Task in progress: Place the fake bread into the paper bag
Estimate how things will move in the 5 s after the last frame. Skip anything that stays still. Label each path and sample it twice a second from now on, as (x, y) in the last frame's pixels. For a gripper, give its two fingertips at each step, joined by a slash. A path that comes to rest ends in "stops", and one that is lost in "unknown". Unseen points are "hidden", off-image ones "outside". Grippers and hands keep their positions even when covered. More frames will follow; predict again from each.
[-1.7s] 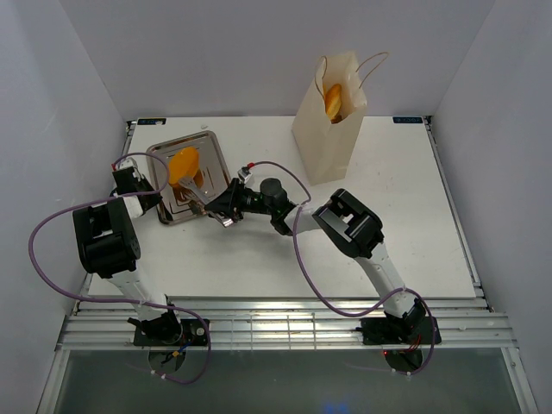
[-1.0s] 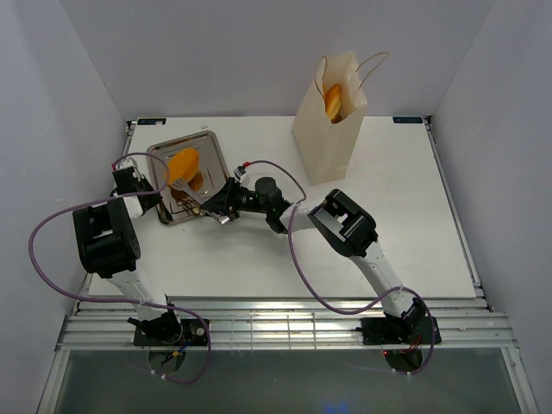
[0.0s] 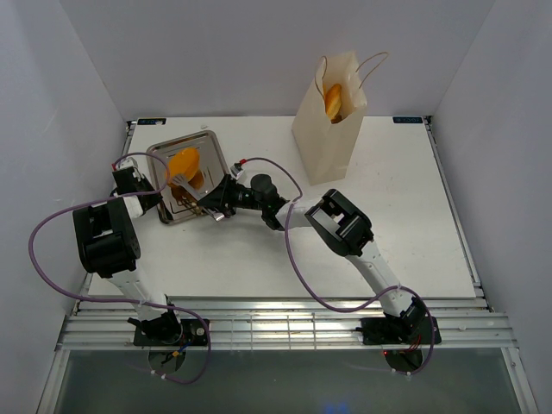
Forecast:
round orange fake bread: (183, 166) (183, 166) (184, 166) (187, 164) (193, 164) (189, 150) (228, 100) (297, 56) (330, 51) (343, 58) (355, 67)
metal tongs: (198, 198) (196, 196) (195, 195) (199, 195) (208, 198) (211, 190) (250, 151) (312, 116) (340, 109) (353, 111) (363, 114)
robot's left gripper: (157, 200)/(160, 199) (157, 200)/(160, 198) (157, 200)/(160, 198) (157, 200)/(160, 198) (158, 200)/(161, 198) (157, 202)/(165, 197) (153, 202)/(167, 191) (234, 95)/(251, 92) (310, 102)/(325, 105) (319, 80)/(327, 82) (314, 84)/(314, 84)
robot's right gripper: (197, 203)/(202, 209) (197, 204)/(202, 210) (196, 200)/(201, 206) (200, 201)/(202, 203) (210, 209)/(212, 212) (212, 199)/(215, 201) (256, 164)/(258, 164) (321, 130)/(322, 130) (371, 120)/(371, 121) (369, 128)/(368, 130) (366, 126)/(362, 130)

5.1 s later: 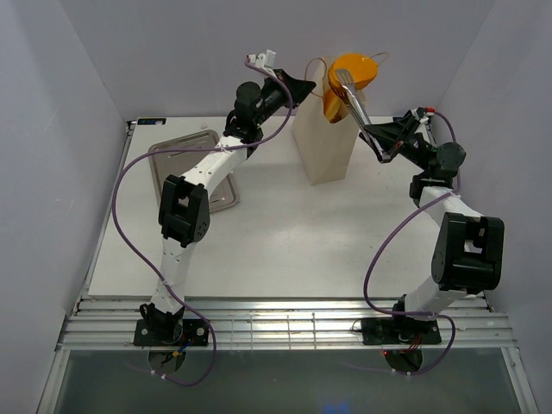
round orange fake bread: (353, 72) (347, 76) (345, 79) (353, 84) (355, 82) (358, 84) (346, 76) (332, 66) (333, 64) (332, 78) (324, 101)
metal tongs: (361, 116) (357, 118) (354, 119) (353, 117) (351, 112) (343, 114) (327, 107) (316, 100) (317, 102) (318, 112) (316, 123)
robot's left gripper: (314, 84)/(314, 84) (312, 87)/(312, 87) (310, 87)/(310, 87) (310, 86)/(310, 86) (308, 88)/(308, 88) (307, 88)/(307, 88) (306, 90)/(306, 90) (304, 93)/(304, 93) (301, 92)/(301, 92) (295, 93)/(295, 93) (294, 93)/(294, 93)
robot's right gripper: (364, 126)/(361, 131) (355, 125)/(352, 130) (356, 127)/(351, 134) (355, 124)/(349, 134) (352, 119)/(346, 129) (332, 121)/(326, 130) (316, 118)/(312, 123) (302, 119)/(300, 122) (308, 118)/(305, 121) (306, 133)/(304, 136) (307, 134)/(303, 141)

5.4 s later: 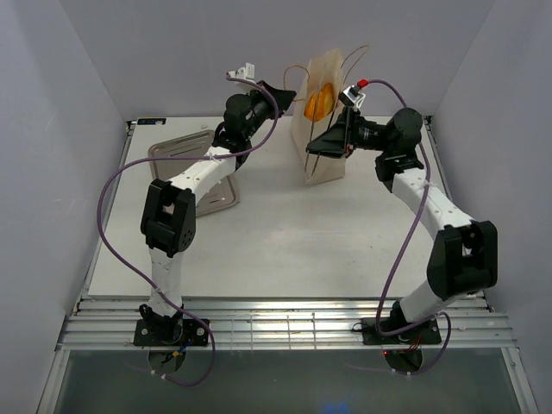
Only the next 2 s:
metal tongs: (317, 134) (315, 173) (301, 197) (278, 209) (267, 220)
robot's left gripper: (294, 93)/(294, 93) (286, 93)/(301, 89) (271, 96)/(291, 93) (215, 142)/(236, 133) (207, 169)/(228, 161)
robot's right gripper: (307, 145)/(305, 148) (307, 202)/(309, 202) (292, 226)/(295, 226) (272, 232)/(276, 233) (260, 241)/(267, 242)

